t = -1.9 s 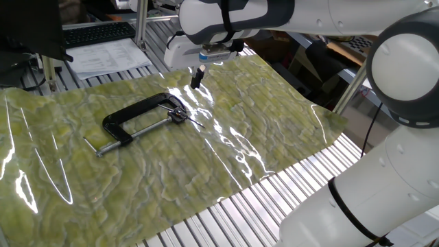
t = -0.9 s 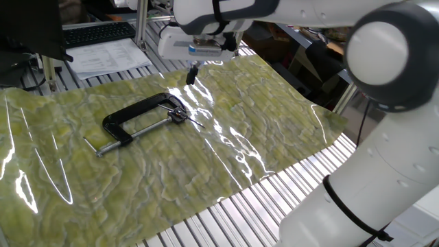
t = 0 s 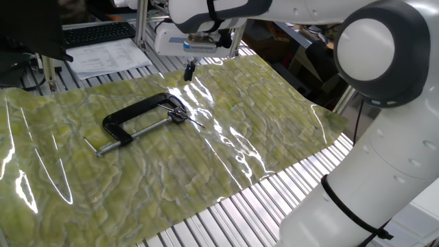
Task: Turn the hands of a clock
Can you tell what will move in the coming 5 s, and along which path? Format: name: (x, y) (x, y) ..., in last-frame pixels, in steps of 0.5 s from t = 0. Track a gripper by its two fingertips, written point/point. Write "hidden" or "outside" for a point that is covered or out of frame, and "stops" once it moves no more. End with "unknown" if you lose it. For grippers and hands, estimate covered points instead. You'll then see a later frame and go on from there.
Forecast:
gripper: (188, 80)/(188, 80) (188, 80)/(188, 80) (189, 80)/(189, 80) (188, 80)/(188, 80) (185, 85)/(185, 85) (180, 98)/(180, 98) (180, 107)/(180, 107) (184, 105)/(184, 105) (187, 105)/(187, 105) stops

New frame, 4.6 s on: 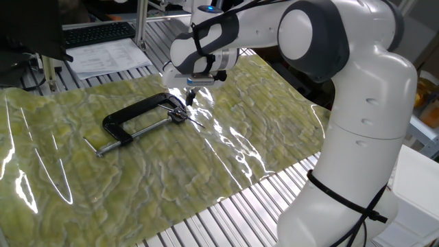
gripper: (189, 105)/(189, 105) (190, 106)/(190, 106) (200, 107)/(200, 107) (205, 111)/(205, 111) (203, 112)/(203, 112) (203, 112)/(203, 112) (203, 113)/(203, 113) (201, 116)/(201, 116) (200, 118)/(200, 118) stops

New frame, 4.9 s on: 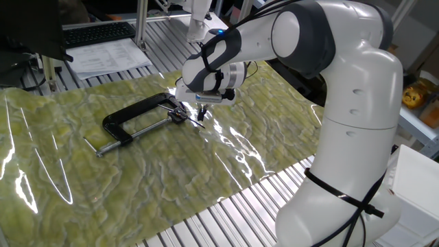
gripper: (200, 120)/(200, 120) (200, 121)/(200, 121) (198, 122)/(198, 122) (195, 125)/(195, 125) (193, 126)/(193, 126) (192, 127)/(192, 127) (190, 128)/(190, 128) (187, 129)/(187, 129) (184, 127)/(184, 127) (182, 127)/(182, 127) (179, 127)/(179, 127)

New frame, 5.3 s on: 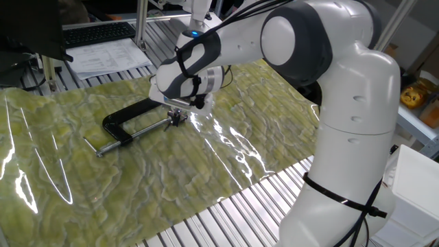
gripper: (175, 125)/(175, 125) (174, 124)/(174, 124) (172, 122)/(172, 122) (168, 123)/(168, 123) (165, 118)/(165, 118) (164, 115)/(164, 115) (164, 114)/(164, 114) (165, 110)/(165, 110) (166, 110)/(166, 110) (166, 110)/(166, 110) (163, 106)/(163, 106)

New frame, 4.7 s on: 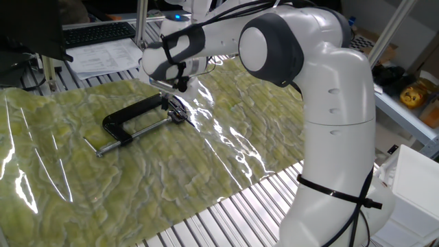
gripper: (165, 109)/(165, 109) (163, 105)/(163, 105) (167, 98)/(167, 98) (181, 91)/(181, 91) (192, 91)/(192, 91) (202, 94)/(202, 94) (201, 94)/(201, 94) (201, 94)/(201, 94) (201, 93)/(201, 93) (196, 89)/(196, 89) (188, 89)/(188, 89)

